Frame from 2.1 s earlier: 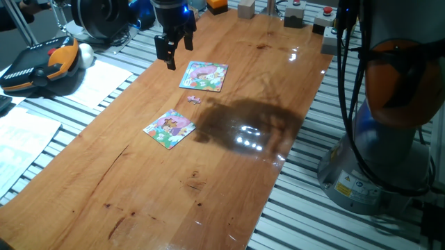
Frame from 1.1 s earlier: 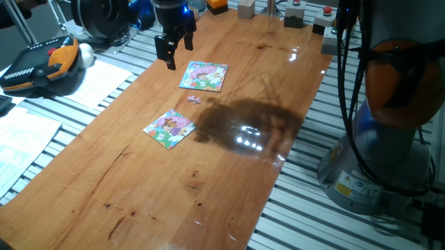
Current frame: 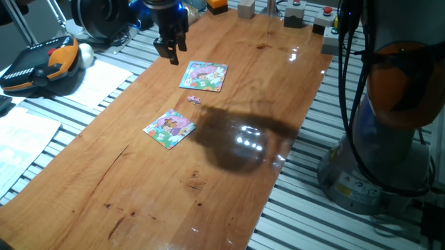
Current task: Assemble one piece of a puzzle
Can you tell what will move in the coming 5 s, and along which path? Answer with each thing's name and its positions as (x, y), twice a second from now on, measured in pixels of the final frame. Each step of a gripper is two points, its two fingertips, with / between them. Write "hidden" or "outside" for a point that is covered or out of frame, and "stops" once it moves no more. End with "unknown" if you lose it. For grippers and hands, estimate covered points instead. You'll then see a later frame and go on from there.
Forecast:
gripper: (175, 62)/(183, 49) (177, 58)/(180, 54) (178, 56)/(178, 56) stops

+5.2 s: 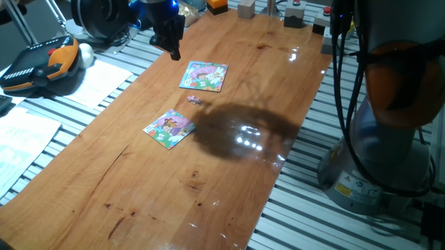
gripper: (176, 57)/(176, 57) (176, 58)/(176, 58) (177, 59)/(177, 59) (177, 59)/(177, 59) (177, 59)/(177, 59) (178, 60)/(178, 60) (181, 62)/(181, 62) (182, 67)/(182, 67) (188, 74)/(188, 74) (193, 80)/(193, 80) (194, 87)/(194, 87)

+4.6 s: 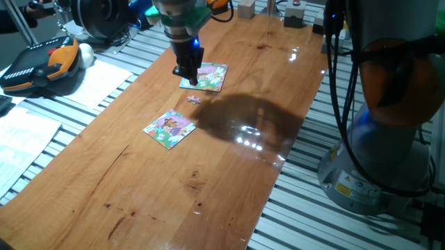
gripper: (193, 82)/(193, 82) (195, 88)/(195, 88) (195, 90)/(195, 90) stops

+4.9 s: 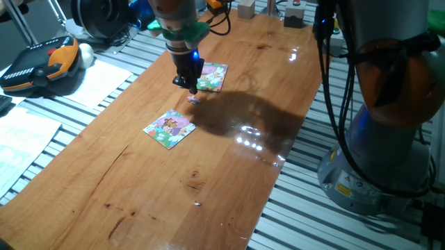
gripper: (193, 91)/(193, 91) (192, 93)/(194, 91) (193, 94)/(195, 92) (194, 95)/(196, 93) (194, 96)/(197, 93) (191, 101)/(200, 92) (193, 102)/(201, 93) stops

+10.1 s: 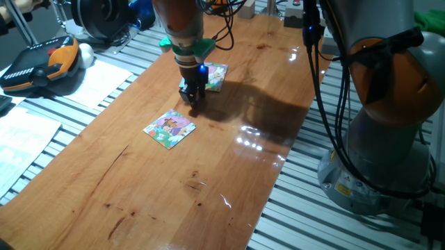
pink puzzle piece: (195, 100) (195, 101) (195, 101) (197, 100) (194, 97) (188, 101) (180, 108) (175, 113) (172, 119) (169, 123) (168, 124)
gripper: (194, 105)/(201, 97) (194, 104)/(200, 98) (195, 104)/(200, 98) (196, 104)/(201, 98) (193, 100)/(198, 95) (188, 103)/(194, 98) (181, 107)/(188, 101) (175, 114)/(182, 109) (172, 120)/(179, 115) (170, 122)/(177, 117) (170, 123)/(177, 118)

